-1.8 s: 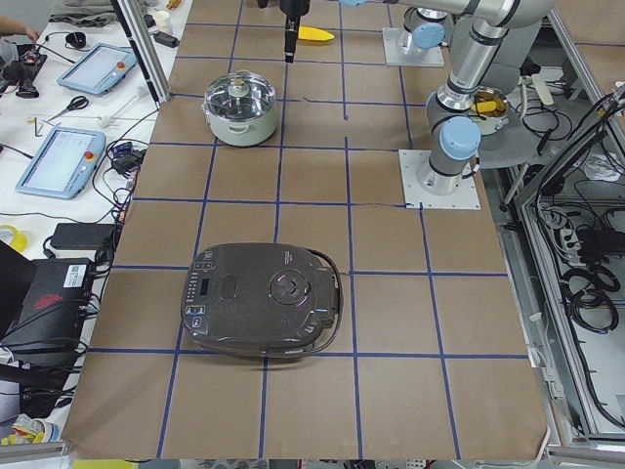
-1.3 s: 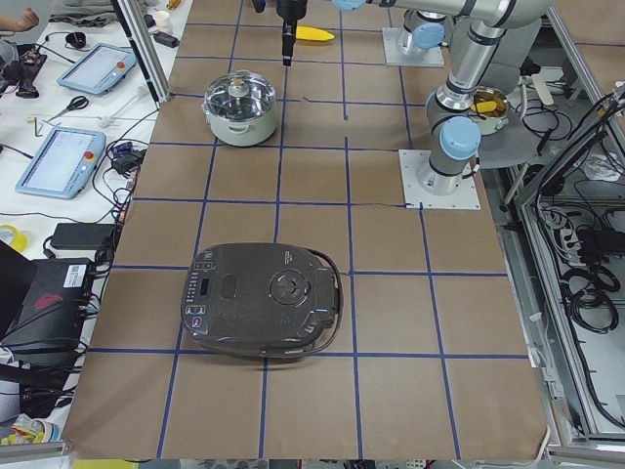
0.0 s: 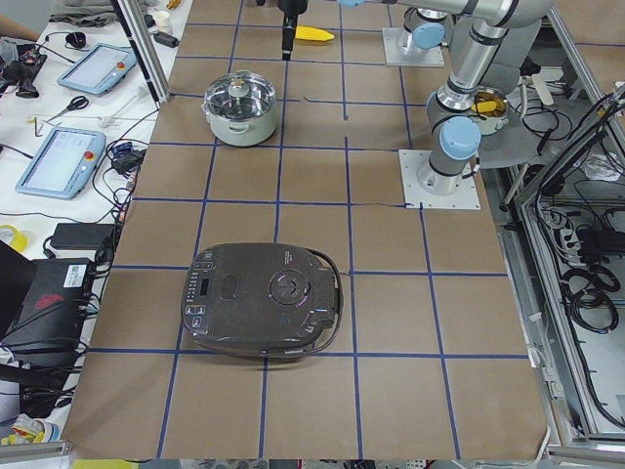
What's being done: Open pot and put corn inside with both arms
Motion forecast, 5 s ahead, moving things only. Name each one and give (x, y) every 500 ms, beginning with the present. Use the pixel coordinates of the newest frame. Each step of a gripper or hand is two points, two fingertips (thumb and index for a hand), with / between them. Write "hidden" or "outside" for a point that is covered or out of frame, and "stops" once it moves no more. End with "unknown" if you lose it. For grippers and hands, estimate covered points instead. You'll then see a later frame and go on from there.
person's hand: (32, 41)/(40, 41) (32, 41)/(40, 41) (33, 40)/(41, 40) (37, 37)/(44, 35) (40, 34)/(47, 31) (41, 33)/(48, 30) (40, 34)/(47, 32) (37, 37)/(44, 36) (33, 41)/(40, 41) (29, 44)/(36, 46) (29, 46)/(36, 48)
robot's left gripper: (286, 62)/(288, 43) (284, 66)/(285, 47) (262, 67)/(263, 49) (242, 76)/(244, 58) (240, 87)/(243, 70) (239, 91)/(242, 75) (238, 94)/(241, 78) (237, 96)/(239, 82) (237, 98)/(239, 87) (237, 93)/(239, 83) (239, 86)/(240, 77)
robot's right gripper: outside outside outside outside (295, 24)/(300, 12) (301, 38)/(305, 26) (305, 43)/(310, 31) (306, 45)/(311, 33) (304, 44)/(306, 39) (286, 29)/(289, 24) (273, 24)/(276, 20)

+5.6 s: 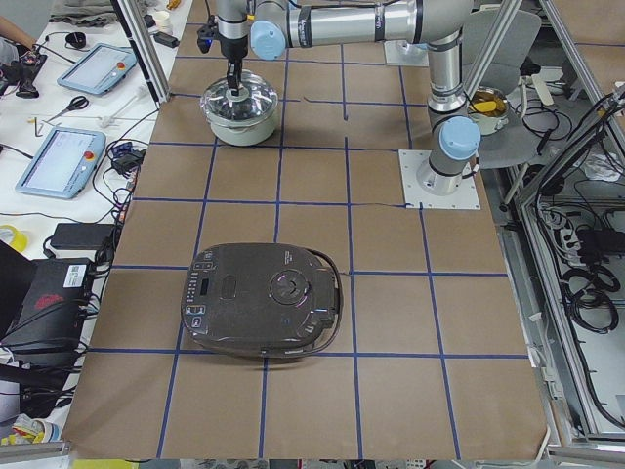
glass pot lid: (239, 98) (248, 130) (257, 162) (266, 194) (268, 199) stops
yellow corn cob: (260, 20) (253, 35) (246, 49) (239, 64) (237, 82) (236, 100) (235, 110) stops
robot's left gripper: (233, 110)/(236, 100) (238, 168)/(241, 156) (258, 190)/(261, 178) (261, 196)/(264, 184) (265, 197)/(268, 186) (265, 198)/(269, 185) (255, 192)/(260, 172) (244, 144)/(248, 122) (259, 112)/(262, 91) (263, 97)/(264, 76) (276, 68)/(277, 50)
robot's right gripper: (259, 24)/(262, 19) (246, 38)/(248, 33) (237, 63)/(239, 58) (233, 80)/(235, 75) (234, 85)/(236, 74) (242, 73)/(243, 58) (259, 21)/(261, 7) outside outside outside outside

